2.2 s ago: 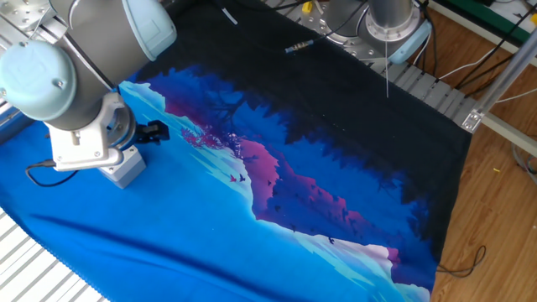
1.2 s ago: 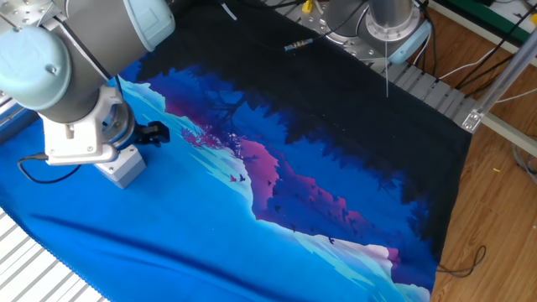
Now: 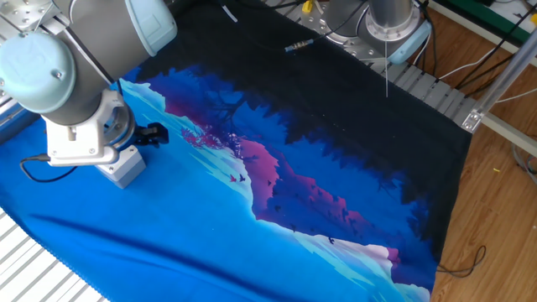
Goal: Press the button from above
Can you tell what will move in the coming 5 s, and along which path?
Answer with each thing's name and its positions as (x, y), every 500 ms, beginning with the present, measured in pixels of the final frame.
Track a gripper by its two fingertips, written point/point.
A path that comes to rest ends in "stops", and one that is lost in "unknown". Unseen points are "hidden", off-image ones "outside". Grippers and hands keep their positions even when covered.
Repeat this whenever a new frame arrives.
white box with green button: (120, 165) (120, 165) (119, 166) (115, 169) (113, 174) stops
gripper: (156, 143)/(112, 146) (157, 146)/(113, 149) (158, 147)/(114, 150) (154, 151)/(109, 153) (154, 157)/(109, 158) (155, 157)/(110, 159) (153, 150)/(107, 153) (153, 154)/(107, 156) (154, 158)/(109, 159) stops

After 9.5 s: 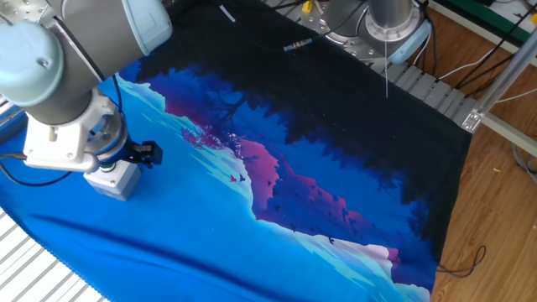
gripper: (149, 163)/(106, 160) (148, 160)/(105, 157) (150, 164)/(108, 161) (150, 163)/(109, 160) (149, 166)/(108, 163) (148, 170)/(107, 167) (145, 165)/(104, 162) (142, 160)/(100, 157) (140, 162)/(99, 159) (139, 168)/(99, 164) (142, 171)/(102, 168)

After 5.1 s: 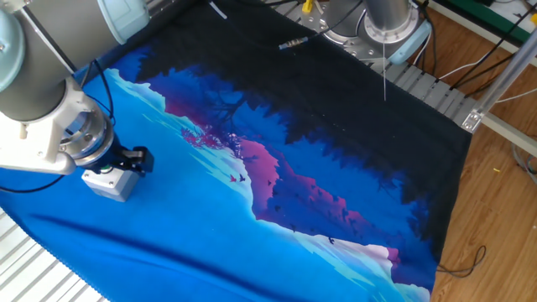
gripper: (142, 171)/(102, 168) (142, 169)/(102, 166) (141, 168)/(103, 165) (141, 166)/(103, 164) (142, 164)/(106, 162) (122, 165)/(122, 165) (113, 161)/(113, 161) (97, 166)/(97, 166) (96, 166)/(95, 166) (99, 164)/(98, 164) (100, 160)/(99, 160)

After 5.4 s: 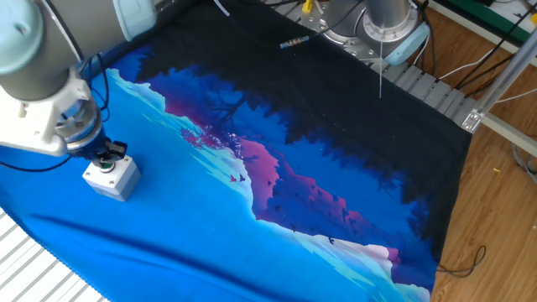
gripper: (102, 162)/(101, 162) (103, 156)/(103, 156) (103, 158)/(103, 158) (104, 159)/(104, 159) (106, 158)/(106, 158) (106, 159)/(105, 159) (106, 162)/(105, 162) (107, 164)/(106, 164) (110, 169)/(110, 169) (109, 167)/(108, 167) (101, 155)/(100, 155)

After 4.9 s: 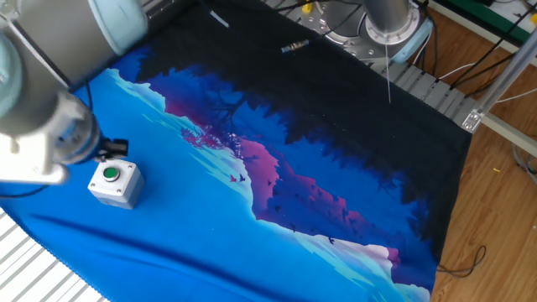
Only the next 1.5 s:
gripper: (103, 157)/(102, 156) (97, 163)/(97, 163) (82, 183)/(82, 183) (64, 196)/(62, 196)

